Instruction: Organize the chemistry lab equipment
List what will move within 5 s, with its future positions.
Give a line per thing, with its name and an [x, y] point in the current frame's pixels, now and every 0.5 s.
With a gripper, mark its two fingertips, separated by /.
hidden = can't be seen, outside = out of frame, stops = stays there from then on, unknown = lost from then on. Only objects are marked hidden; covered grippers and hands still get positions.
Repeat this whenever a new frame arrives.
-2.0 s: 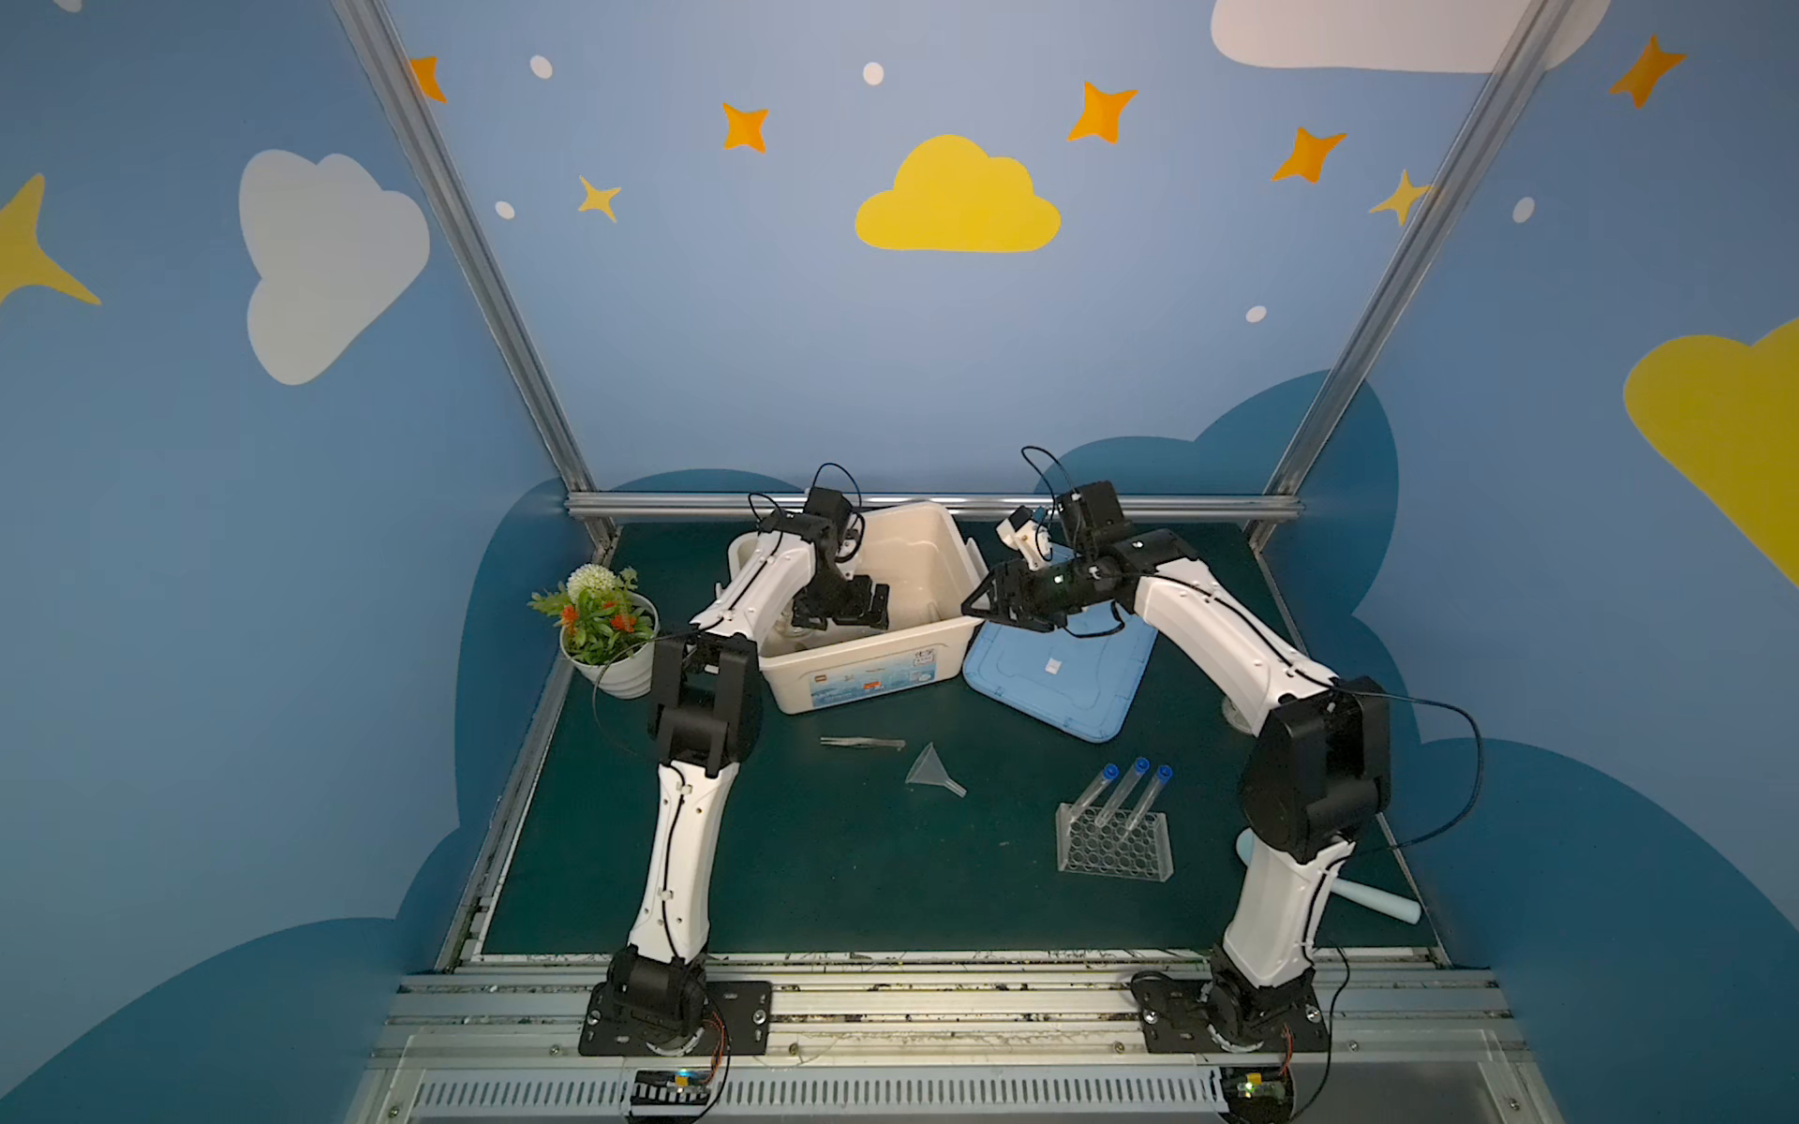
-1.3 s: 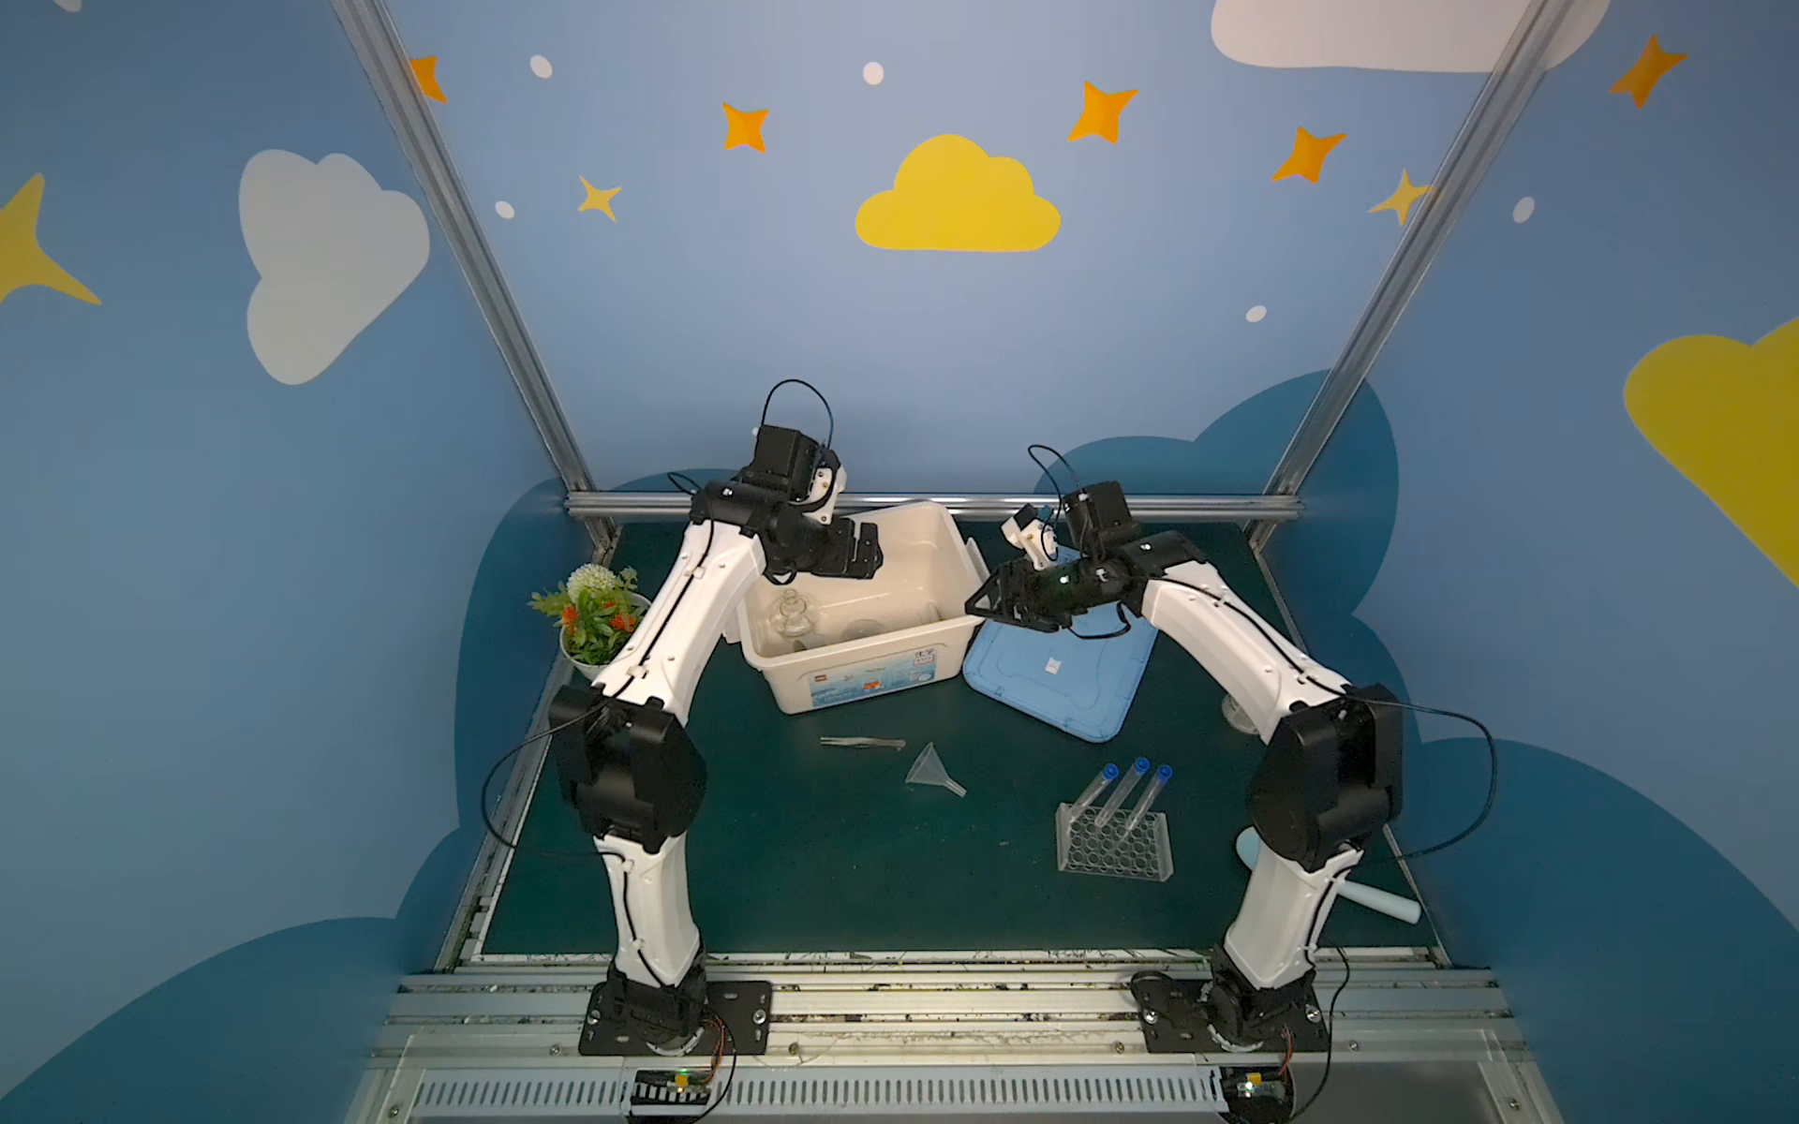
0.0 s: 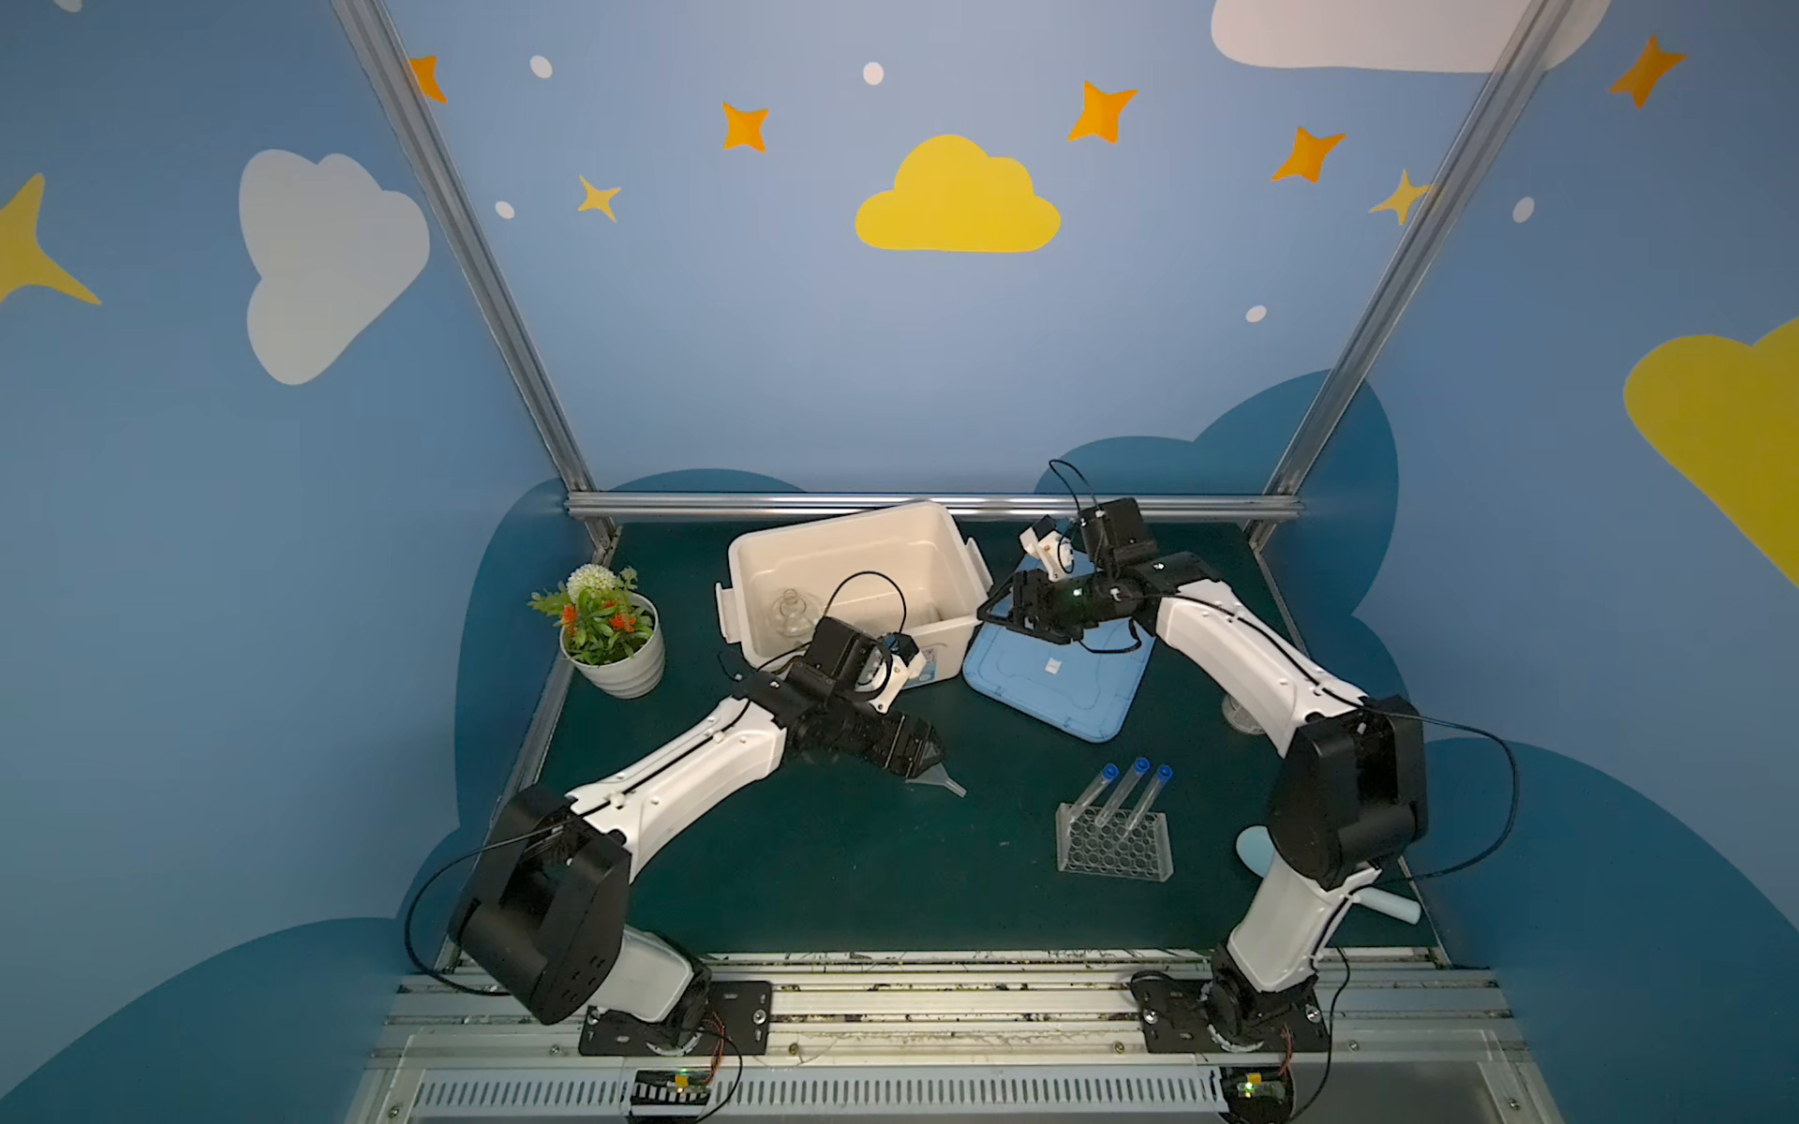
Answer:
clear plastic funnel: [930, 770] [930, 770] [930, 771] [930, 773] [930, 773] [940, 745] [939, 683] [909, 601] hidden hidden hidden
robot's left gripper: [895, 734]/[944, 754] [917, 751]/[951, 761] [921, 767]/[945, 773] [928, 772]/[938, 774] [932, 774]/[933, 774] [937, 743]/[938, 743] [932, 679]/[933, 679] [902, 576]/[903, 577] [913, 585]/[914, 585] [919, 606]/[920, 606] [915, 616]/[917, 616]

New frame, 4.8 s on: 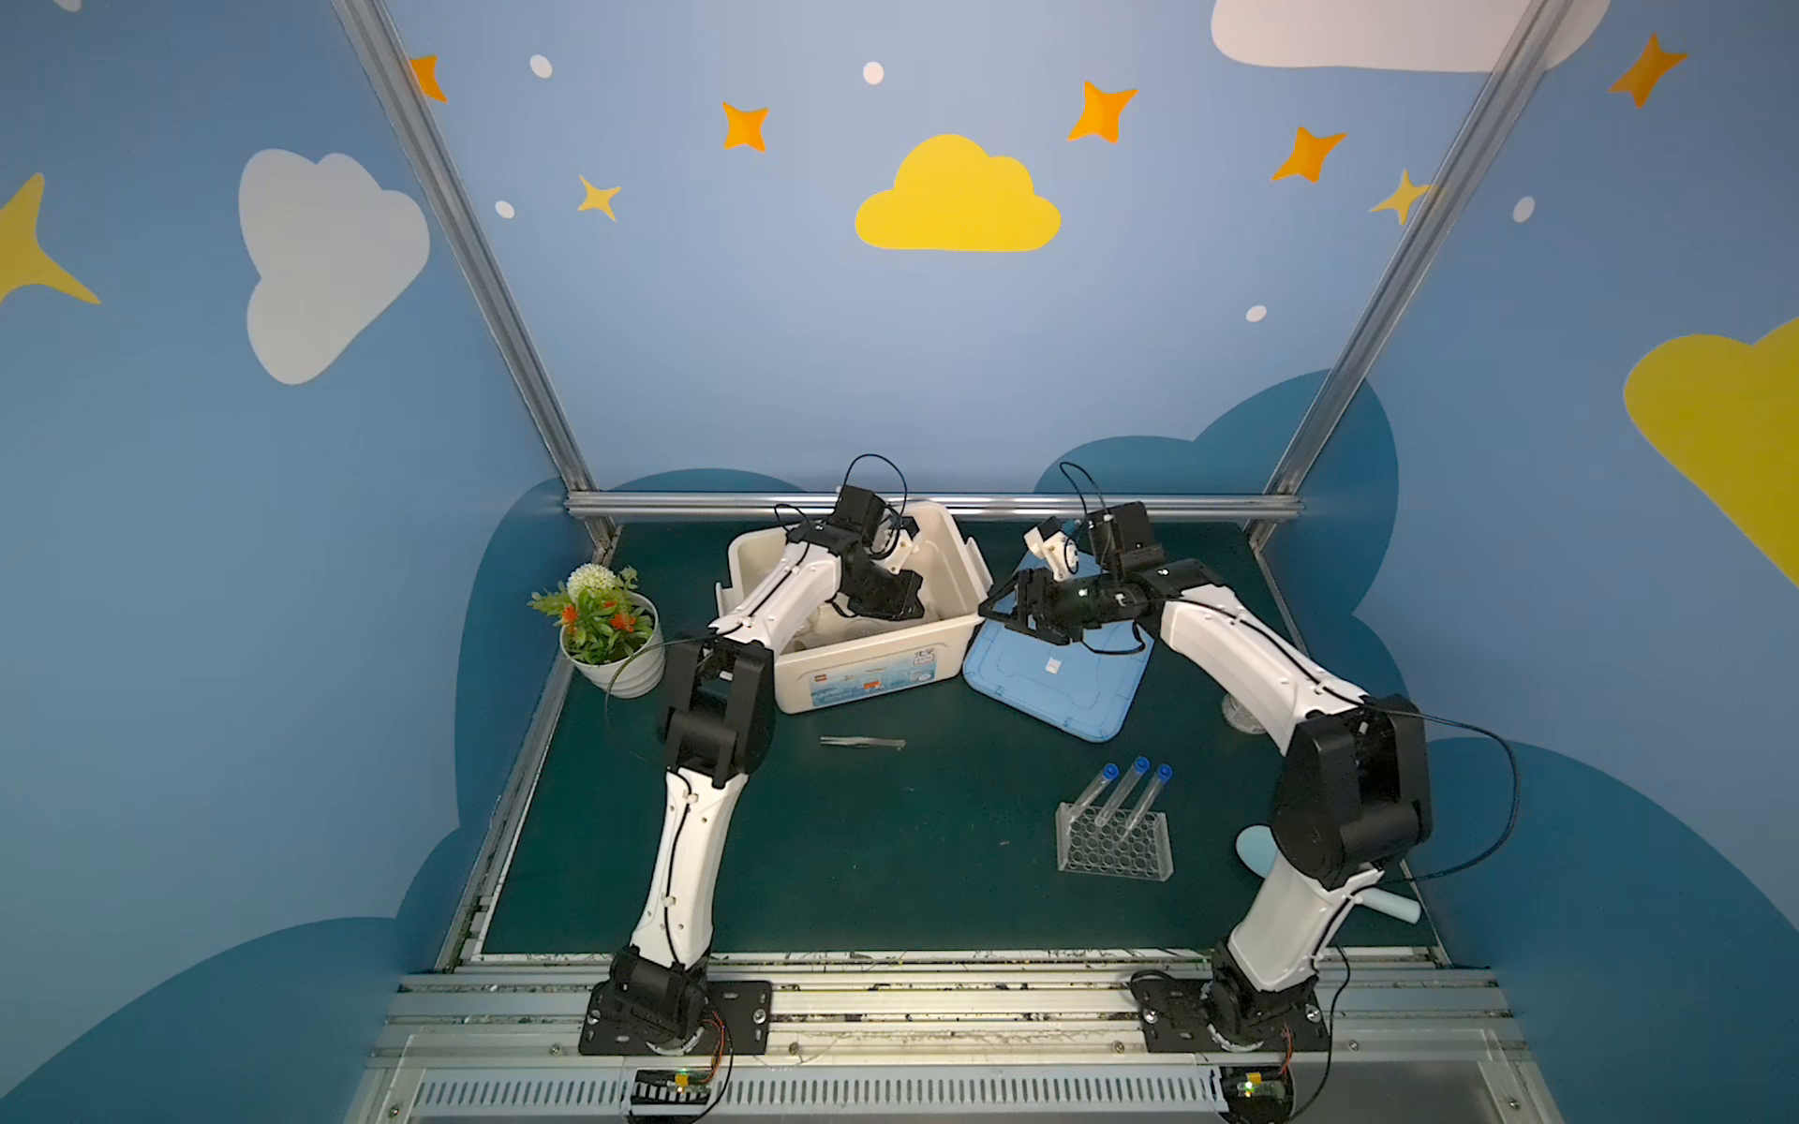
robot's left gripper: [918, 612]/[919, 612] [914, 622]/[917, 622] [906, 627]/[921, 628] [890, 614]/[929, 615] [862, 576]/[921, 585] [844, 619]/[907, 648] [843, 723]/[904, 757] [842, 738]/[902, 765] [837, 731]/[895, 754] [838, 734]/[894, 754] [852, 745]/[884, 757]
robot's right gripper: [981, 610]/[1005, 624] [981, 610]/[1006, 624] [982, 610]/[1006, 624] [982, 614]/[1007, 627] [984, 617]/[1009, 630] [994, 618]/[1019, 631] [998, 631]/[1023, 643] [1007, 646]/[1033, 658] stops

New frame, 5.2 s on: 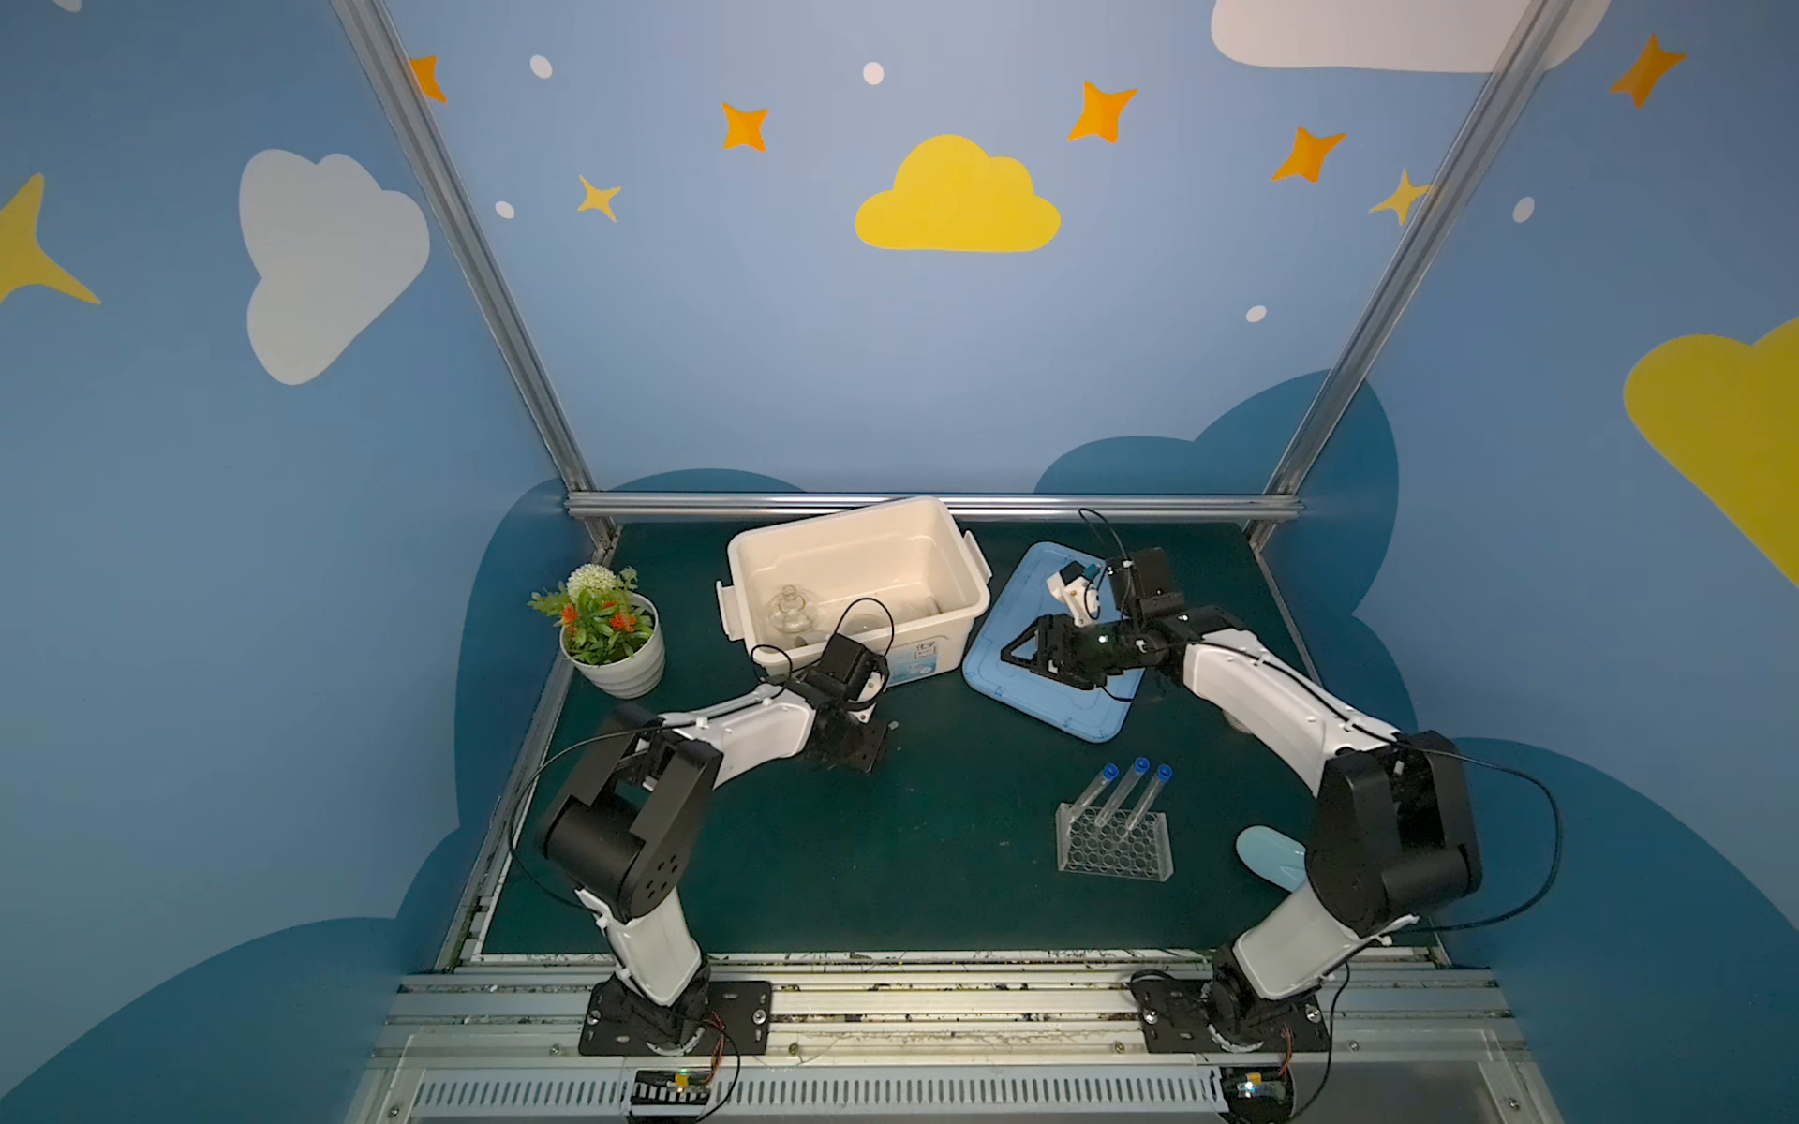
metal tweezers: [863, 747] [863, 750] [863, 753] [873, 761] [884, 774] [904, 725] [890, 662] [890, 711] [927, 800] stops
robot's left gripper: [853, 746]/[883, 757] [855, 749]/[878, 757] [856, 750]/[867, 754] [874, 759]/[881, 761] [884, 776]/[889, 778] [905, 713]/[910, 715] [894, 632]/[901, 635] [878, 584]/[881, 585] [857, 592]/[890, 599] [886, 701]/[936, 727] [910, 805]/[951, 826]

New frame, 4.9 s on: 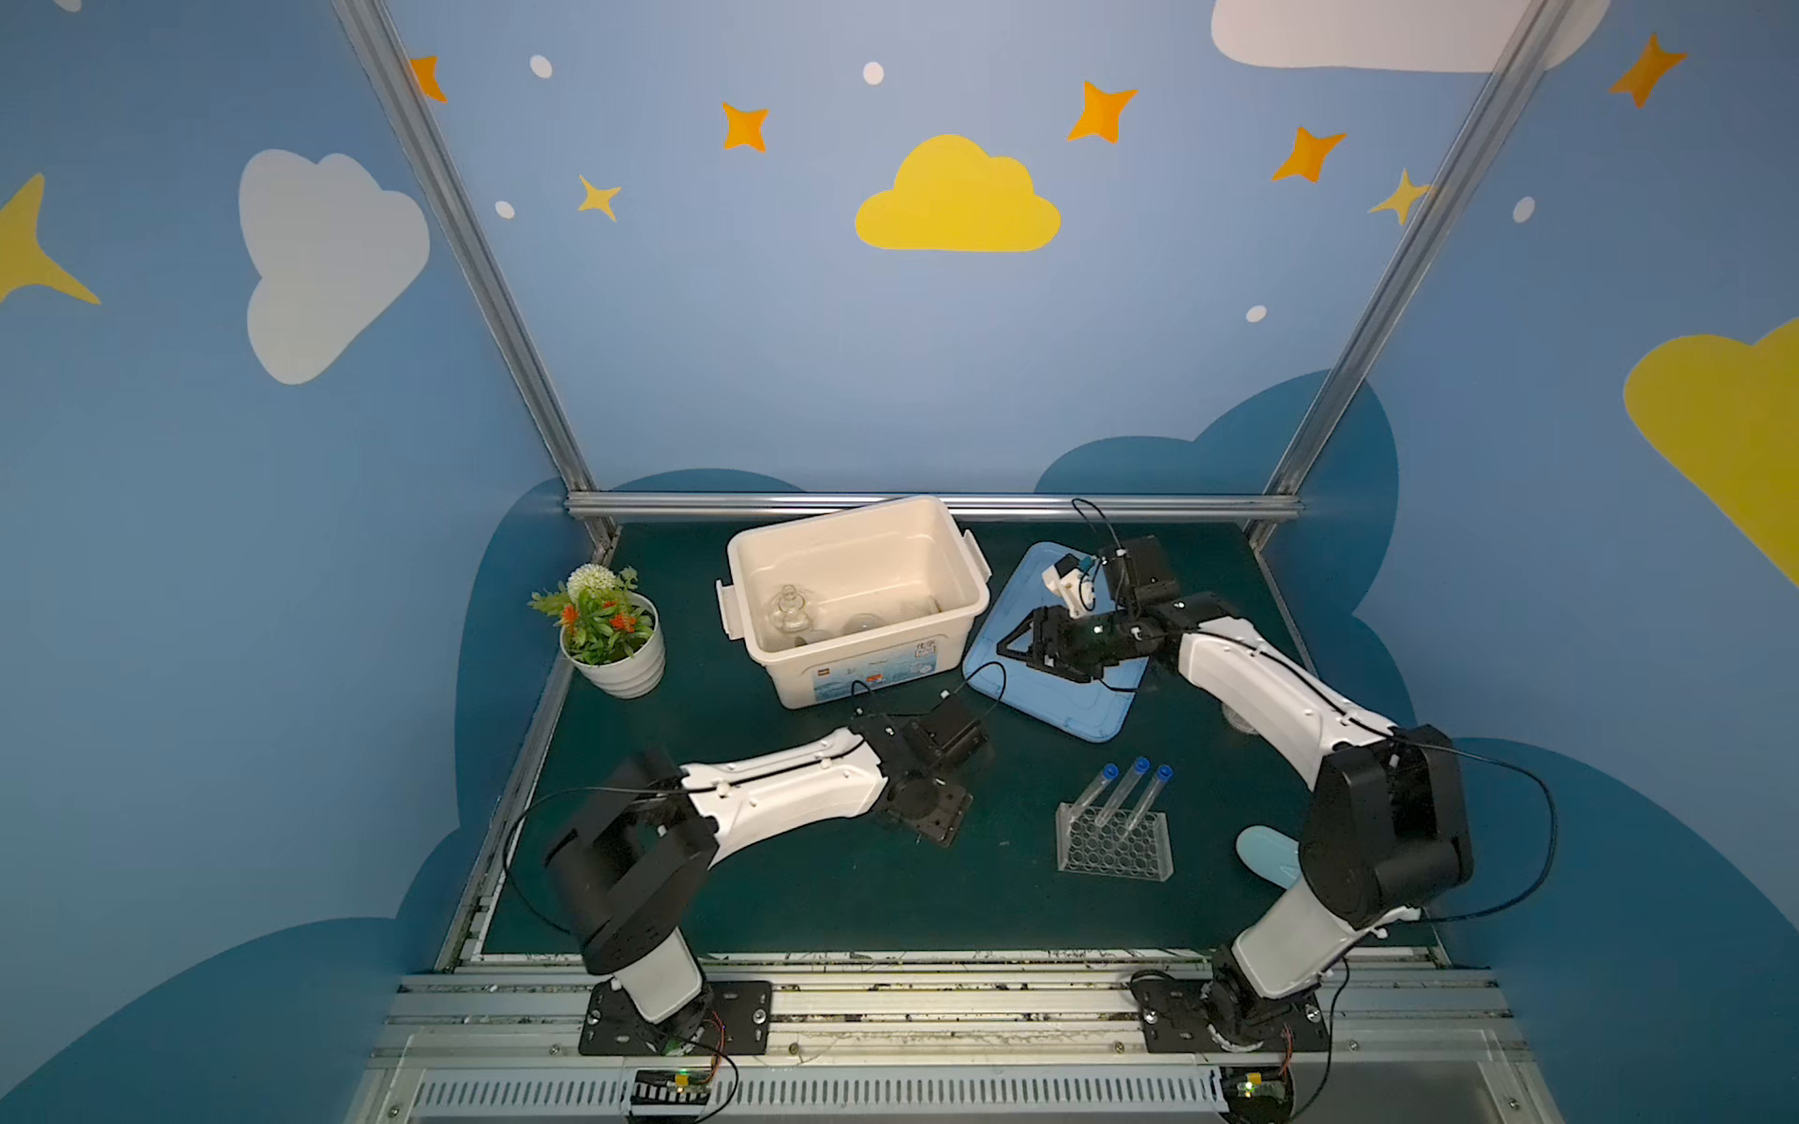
metal tweezers: [930, 809] [930, 809] [933, 809] [933, 760] [907, 649] [895, 569] [908, 590] hidden hidden hidden hidden
robot's left gripper: [906, 798]/[951, 822] [920, 806]/[945, 819] [937, 809]/[938, 810] [931, 769]/[931, 769] [896, 616]/[897, 616] [893, 574]/[894, 575] [898, 612]/[899, 612] [891, 635]/[892, 635] [888, 648]/[890, 650] [877, 638]/[904, 657] [857, 595]/[906, 627]
robot's right gripper: [1000, 649]/[1027, 662] [1016, 649]/[1043, 663] [1020, 650]/[1047, 665] [1017, 647]/[1043, 661] [1000, 636]/[1026, 648] [995, 633]/[1022, 644] [995, 637]/[1022, 649] [1012, 628]/[1041, 641] [1039, 624]/[1070, 638] [1098, 629]/[1134, 649] [1119, 650]/[1156, 671]

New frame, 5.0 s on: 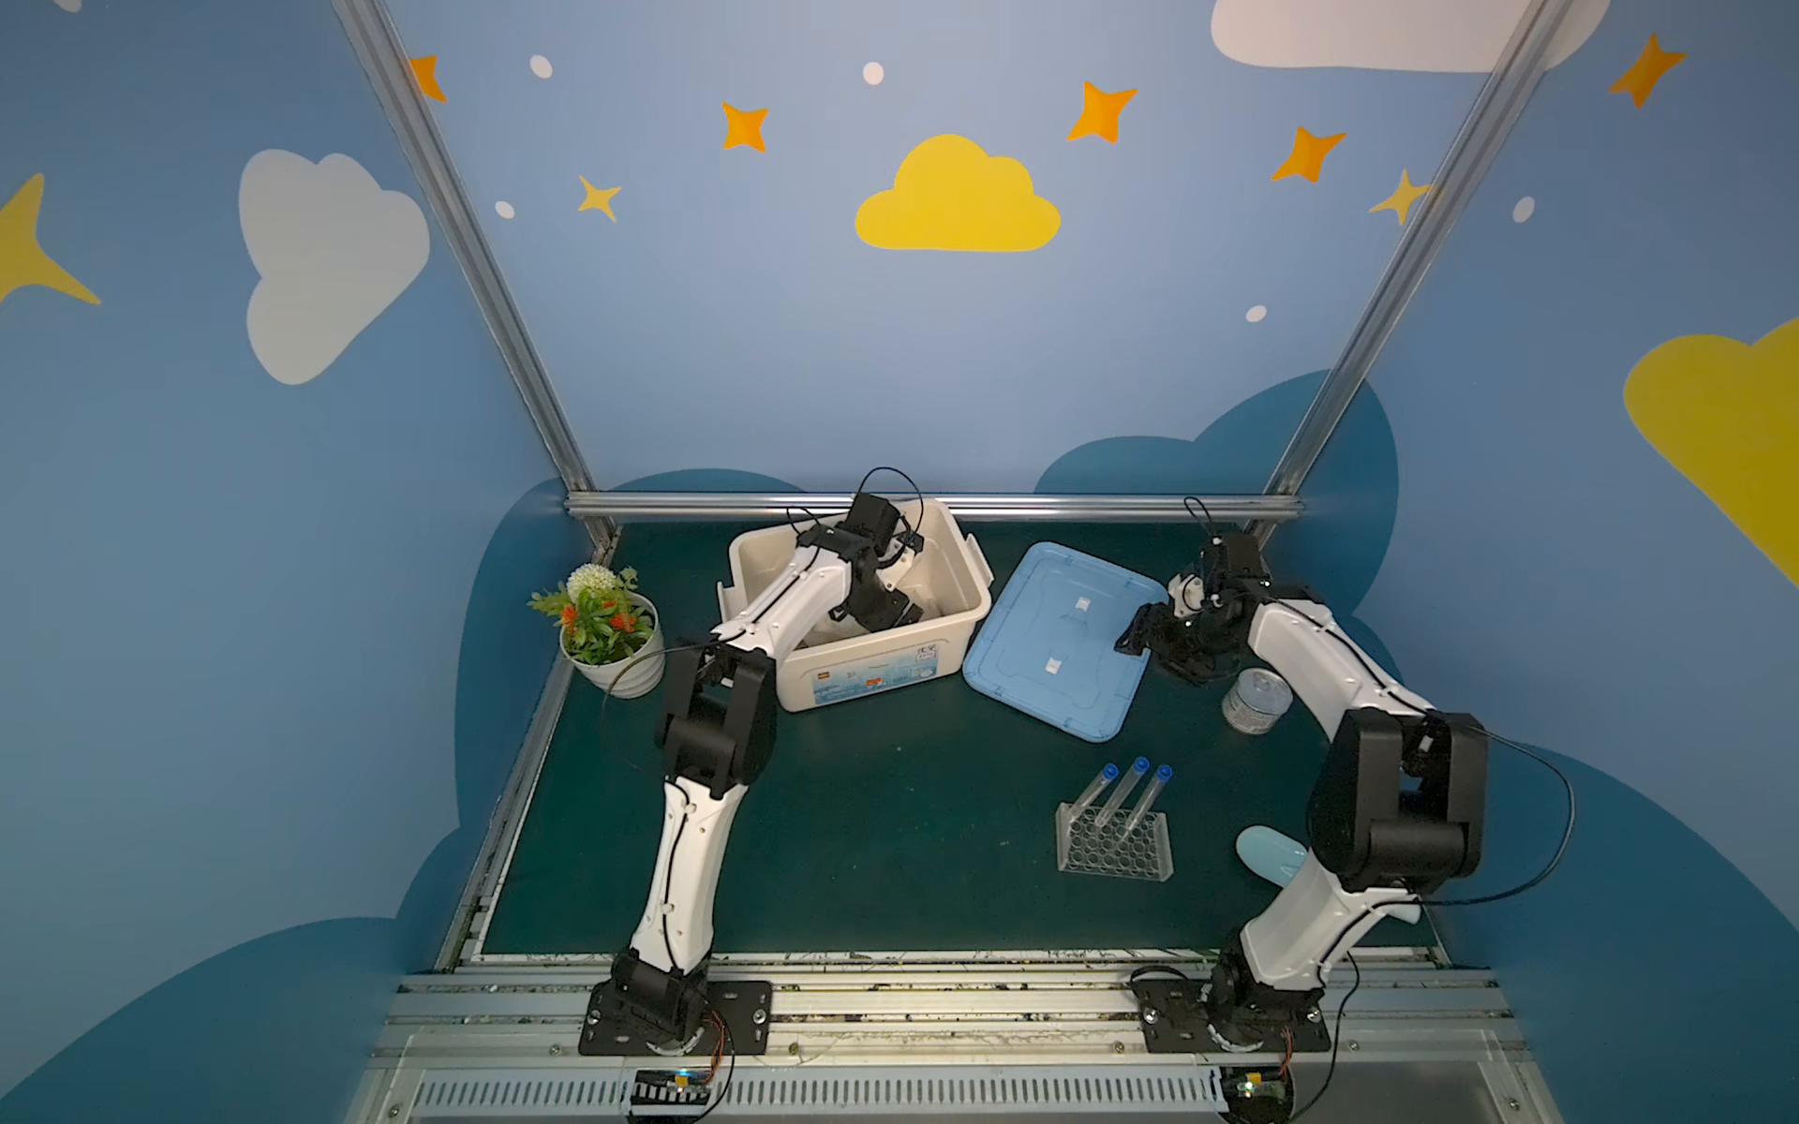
blue plastic lid: [1062, 643] [1062, 643] [1062, 643] [1062, 643] [1062, 643] [1060, 646] [1079, 619] [1109, 582] [1122, 545] [1094, 515] [1057, 511]
robot's left gripper: [858, 600]/[906, 632] [858, 561]/[915, 591] [867, 582]/[928, 608] [875, 599]/[936, 626] [863, 615]/[925, 640] [858, 614]/[922, 639] [857, 620]/[921, 644] [895, 613]/[955, 635] [942, 580]/[997, 599] [958, 557]/[1005, 566] [972, 546]/[989, 547]
robot's right gripper: [1118, 648]/[1156, 669] [1128, 674]/[1160, 693] [1128, 679]/[1155, 693] [1128, 683]/[1148, 691] [1130, 686]/[1139, 689] [1133, 684]/[1133, 684] [1146, 656]/[1147, 656] [1194, 620]/[1194, 621] [1213, 597]/[1213, 597] [1174, 573]/[1174, 574] [1131, 572]/[1132, 572]

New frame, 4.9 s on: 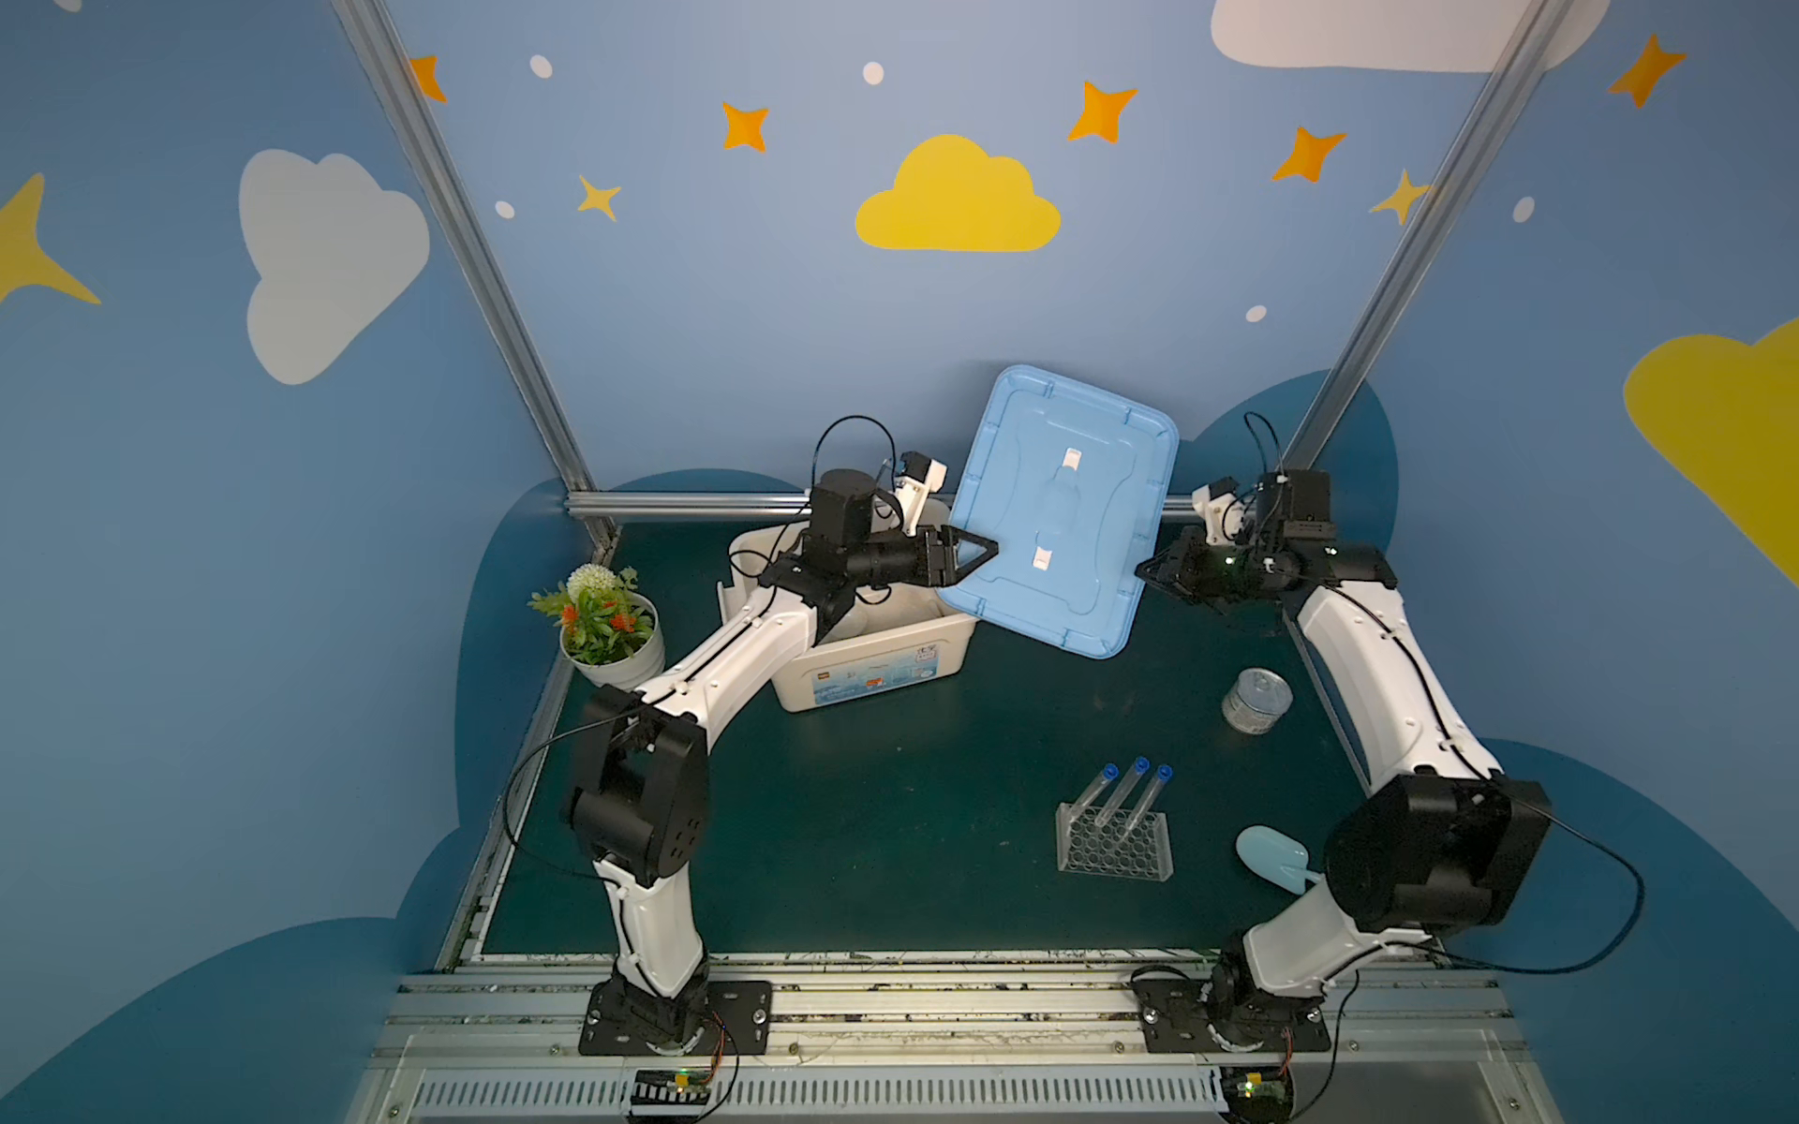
blue plastic lid: [1060, 511] [1041, 507] [1039, 491] [1031, 481] [1018, 488] [981, 421] [873, 447] [853, 503] [840, 560] [825, 594] [819, 598]
robot's left gripper: [971, 545]/[993, 547] [961, 541]/[965, 540] [958, 531]/[961, 530] [954, 526]/[956, 524] [919, 540]/[943, 518] [817, 525]/[858, 505] [738, 571]/[781, 542] [697, 594]/[732, 558] [684, 605]/[713, 564] [687, 604]/[715, 564] [708, 618]/[726, 584]
robot's right gripper: [1136, 571]/[1136, 571] [1110, 551]/[1123, 564] [1101, 532]/[1109, 549] [1077, 527]/[1078, 535] [1072, 524]/[1073, 527] [1041, 464]/[1048, 462] [955, 504]/[962, 496] [906, 516]/[911, 508] [887, 587]/[889, 578] [873, 602]/[874, 594] [862, 615]/[863, 607]

